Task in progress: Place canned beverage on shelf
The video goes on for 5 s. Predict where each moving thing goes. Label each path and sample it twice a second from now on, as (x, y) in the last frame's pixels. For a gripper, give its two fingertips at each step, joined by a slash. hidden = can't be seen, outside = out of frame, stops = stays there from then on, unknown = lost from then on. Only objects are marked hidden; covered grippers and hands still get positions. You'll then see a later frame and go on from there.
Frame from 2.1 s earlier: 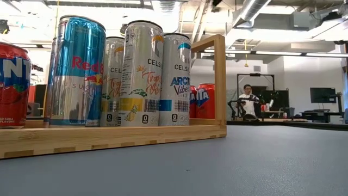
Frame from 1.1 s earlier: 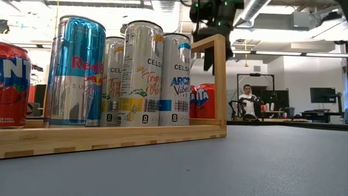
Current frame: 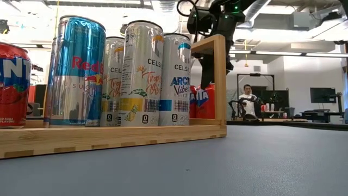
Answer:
red strawberry Fanta can: (207, 103) (207, 103) (220, 100) (207, 35) (186, 0) hidden hidden hidden (25, 50) (71, 58) (117, 66)
robot's right gripper: (203, 87)/(210, 89) (207, 88)/(212, 89) (216, 79)/(220, 80) (219, 23)/(220, 28) outside outside outside outside outside outside outside

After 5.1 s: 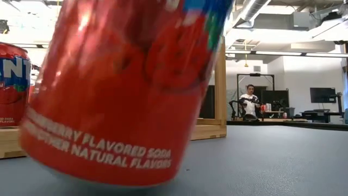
red strawberry Fanta can: (127, 68) (94, 76) (92, 73) (78, 73) (54, 73) (54, 73) (54, 73) (54, 73) (48, 73) (32, 43) (14, 6)
robot's left gripper: outside outside outside outside outside outside outside outside (123, 0)/outside (108, 14)/outside outside

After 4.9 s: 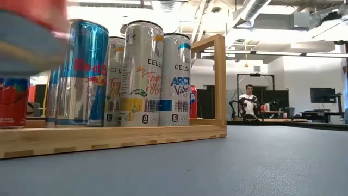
red strawberry Fanta can: (16, 3) (3, 19) (0, 50) (0, 61) (0, 75) stops
robot's left gripper: outside outside outside (3, 40)/(9, 17) (3, 51)/(11, 31) (2, 51)/(9, 32) (4, 50)/(9, 23) outside/(2, 19) outside/(2, 6) outside outside

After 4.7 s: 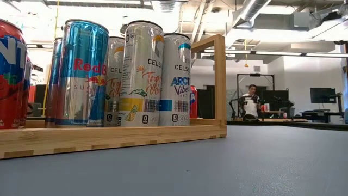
red strawberry Fanta can: (188, 104) (188, 104) (188, 104) (188, 104) (188, 104) (188, 104) (191, 82) hidden (193, 0) (184, 38) (178, 69)
robot's right gripper: outside outside (184, 56)/(184, 59) (183, 80)/(184, 81) (187, 91)/(187, 92) (185, 96)/(185, 94) (191, 68)/(190, 67) outside outside outside (198, 23)/(157, 31)

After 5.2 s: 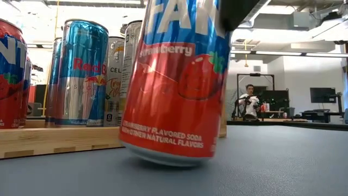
red strawberry Fanta can: (178, 73) (192, 78) (192, 78) (193, 77) (193, 76) (193, 77) (193, 78) (193, 78) (195, 77) (197, 77) (199, 76)
robot's left gripper: outside outside outside outside (197, 2)/outside outside outside outside (191, 14)/outside (177, 36)/outside (179, 36)/outside
robot's right gripper: (202, 24)/(157, 32) (205, 6)/(153, 23) outside outside outside outside outside stops

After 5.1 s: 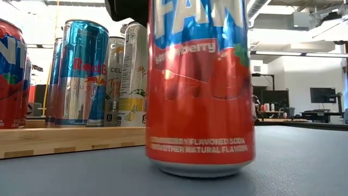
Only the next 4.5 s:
red strawberry Fanta can: (199, 76) (74, 24) (26, 7) (13, 14) (4, 24) (0, 36) (0, 60) (0, 63) stops
robot's left gripper: (172, 36)/outside outside outside outside outside outside outside outside outside/(5, 12) outside

